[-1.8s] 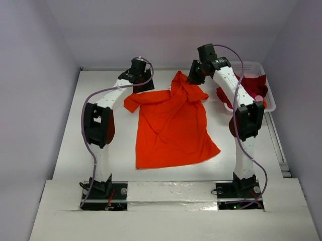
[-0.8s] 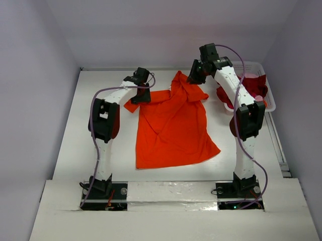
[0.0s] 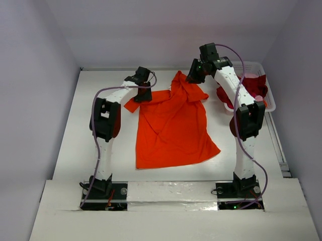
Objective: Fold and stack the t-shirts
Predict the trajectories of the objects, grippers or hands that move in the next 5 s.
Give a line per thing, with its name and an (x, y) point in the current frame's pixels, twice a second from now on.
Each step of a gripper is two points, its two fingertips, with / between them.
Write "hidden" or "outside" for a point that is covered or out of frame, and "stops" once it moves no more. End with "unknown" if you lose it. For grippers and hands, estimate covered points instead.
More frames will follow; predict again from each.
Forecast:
orange t-shirt: (172, 127) (172, 126) (172, 125) (171, 125) (171, 125) (171, 125) (171, 125) (169, 123) (167, 122) (168, 124) (168, 125)
left gripper: (135, 102)/(151, 100) (142, 100)/(146, 100) (143, 91)/(146, 91) (143, 88)/(146, 88) (141, 89)/(144, 89) (140, 90)/(143, 89) (139, 90)/(142, 89) (139, 89)/(142, 88) (138, 89)/(141, 88) (132, 87)/(135, 86) (131, 88)/(134, 87)
right gripper: (186, 81)/(190, 83) (185, 81)/(189, 83) (185, 82)/(189, 84) (187, 85)/(191, 87) (185, 99)/(189, 101) (183, 114)/(186, 115) (183, 127)/(186, 128) (180, 129)/(183, 130) (174, 126)/(176, 127) (180, 135)/(183, 137) (181, 136)/(184, 138)

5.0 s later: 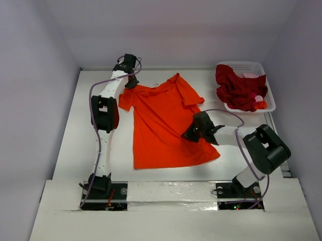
orange t-shirt: (168, 125) (170, 129) (172, 132) stops
left gripper: (131, 88)/(134, 87) (126, 87)/(136, 82) (123, 86)/(139, 77) (132, 80)/(146, 74) (140, 90)/(153, 87) (141, 96)/(154, 94) (142, 101)/(153, 100) (142, 103)/(153, 101) (144, 101)/(153, 101) (147, 98)/(150, 98) (144, 96)/(152, 96)
right gripper: (181, 136)/(184, 138) (184, 140)/(186, 142) (184, 134)/(188, 136) (174, 91)/(184, 94) (178, 86)/(193, 90) (181, 86)/(197, 90) stops

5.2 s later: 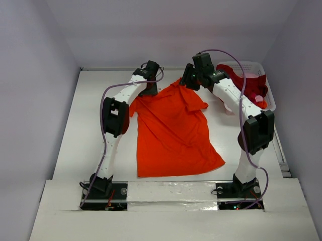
left gripper: (140, 96)/(156, 95) (140, 96)/(157, 94) (142, 98)/(158, 97) (148, 98)/(151, 97) (149, 95)/(152, 95) (147, 90)/(150, 89) (143, 87)/(146, 86) (141, 86)/(144, 85) (137, 85)/(140, 84) (130, 84)/(141, 79) (131, 89)/(143, 85)
right gripper: (181, 85)/(197, 90) (180, 85)/(196, 90) (180, 85)/(196, 90) (180, 85)/(196, 90) (180, 85)/(196, 91) (182, 87)/(199, 93) (187, 85)/(205, 94) (191, 89)/(210, 98) (195, 97)/(212, 106) (195, 100)/(213, 109) (189, 90)/(202, 93)

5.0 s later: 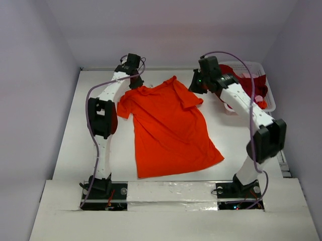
left gripper: (131, 89)/(143, 85) (133, 97)/(146, 94) (130, 100)/(145, 98) (129, 102)/(144, 100) (128, 101)/(144, 98) (128, 99)/(144, 96) (128, 97)/(145, 94) (129, 95)/(146, 91) stops
right gripper: (189, 90)/(202, 93) (180, 83)/(194, 84) (182, 97)/(195, 96) (182, 100)/(195, 99) (181, 99)/(195, 98) (181, 99)/(194, 98) (181, 100)/(194, 99) (181, 102)/(193, 101) (181, 102)/(194, 101) (185, 104)/(190, 104) (188, 97)/(192, 97)

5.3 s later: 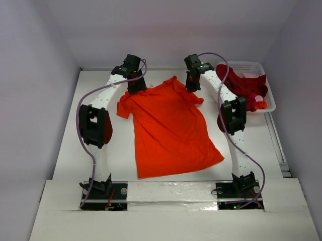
orange t-shirt: (169, 130) (170, 128) (171, 127) (173, 126) stops
white laundry basket: (247, 87) (247, 87) (247, 87) (249, 88) (254, 88) (256, 89) (259, 90) stops
dark red garment: (240, 89) (240, 89) (240, 89) (244, 90) (248, 90) (251, 91) stops
left gripper: (129, 94)/(146, 90) (130, 95)/(147, 91) (130, 95)/(147, 92) (131, 96)/(148, 93) (132, 97)/(149, 93) (129, 96)/(151, 91) (126, 96)/(152, 89) (129, 93)/(145, 88) (121, 95)/(137, 90) (115, 98)/(132, 93) (118, 102)/(132, 97)
right gripper: (190, 92)/(194, 92) (200, 88)/(203, 89) (209, 84)/(213, 85) (216, 82)/(220, 84) (221, 81)/(225, 83) (218, 79)/(228, 84) (215, 76)/(230, 84) (213, 70)/(227, 76) (196, 70)/(213, 75) (199, 68)/(217, 74) (198, 68)/(216, 74)

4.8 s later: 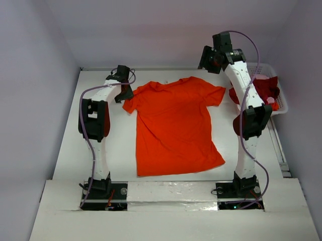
left gripper: (116, 102)/(133, 97) (120, 101)/(132, 97) (119, 99)/(132, 95) (120, 99)/(131, 96) (122, 100)/(130, 97) (123, 100)/(128, 99) (123, 98)/(127, 97) (123, 96)/(126, 95) (121, 94)/(124, 93) (119, 93)/(122, 92) (117, 90)/(120, 89)
right gripper: (198, 68)/(216, 74) (198, 69)/(216, 74) (198, 69)/(216, 74) (197, 69)/(216, 74) (197, 69)/(215, 74) (197, 69)/(215, 74) (196, 69)/(214, 74) (195, 69)/(214, 75) (194, 69)/(213, 74) (192, 70)/(211, 75) (190, 70)/(210, 76)

